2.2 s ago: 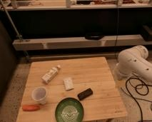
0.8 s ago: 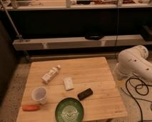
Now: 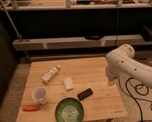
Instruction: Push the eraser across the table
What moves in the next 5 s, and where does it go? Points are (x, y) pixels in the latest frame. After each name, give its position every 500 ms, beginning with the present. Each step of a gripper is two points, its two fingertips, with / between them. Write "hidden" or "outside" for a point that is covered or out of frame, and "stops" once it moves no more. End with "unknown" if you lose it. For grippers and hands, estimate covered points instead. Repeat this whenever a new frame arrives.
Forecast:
robot's right gripper: (109, 85)/(106, 74) (107, 84)/(105, 79) (108, 99)/(105, 94) (101, 108)/(97, 103) (96, 104)/(93, 100) (95, 103)/(91, 98) (90, 99)/(89, 98) (89, 99)/(88, 98) (87, 98)/(86, 97) (85, 97)/(84, 96) (82, 96)/(82, 95)

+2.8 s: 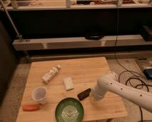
black rectangular eraser: (85, 94) (85, 94) (84, 93) (84, 93) (84, 93) (83, 92) (83, 92) (83, 91) (82, 91) stops
robot's right gripper: (93, 102)/(89, 97) (89, 99)/(89, 98) (88, 98)/(87, 97) (86, 98)/(85, 96) (83, 96)/(82, 95) (81, 95)/(80, 94) (80, 94)/(79, 93) (79, 93)/(78, 92) (80, 92)/(79, 91) stops

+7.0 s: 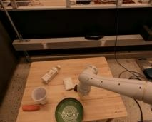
robot's right gripper: (80, 95)/(79, 94) (80, 97)/(80, 96) (80, 97)/(80, 96) (80, 95)/(79, 94) (80, 95)/(80, 94) (80, 93)/(79, 92) (80, 93)/(79, 92) (80, 92)/(79, 91) (80, 92)/(79, 91) stops

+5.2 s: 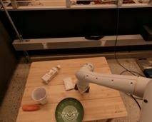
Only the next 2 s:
black rectangular eraser: (82, 88) (82, 87) (83, 85) (83, 82) (83, 80)
robot's right gripper: (80, 91)/(79, 90) (80, 90)/(79, 89) (81, 87)/(80, 86) (82, 85)/(81, 84) (83, 82)/(82, 81)

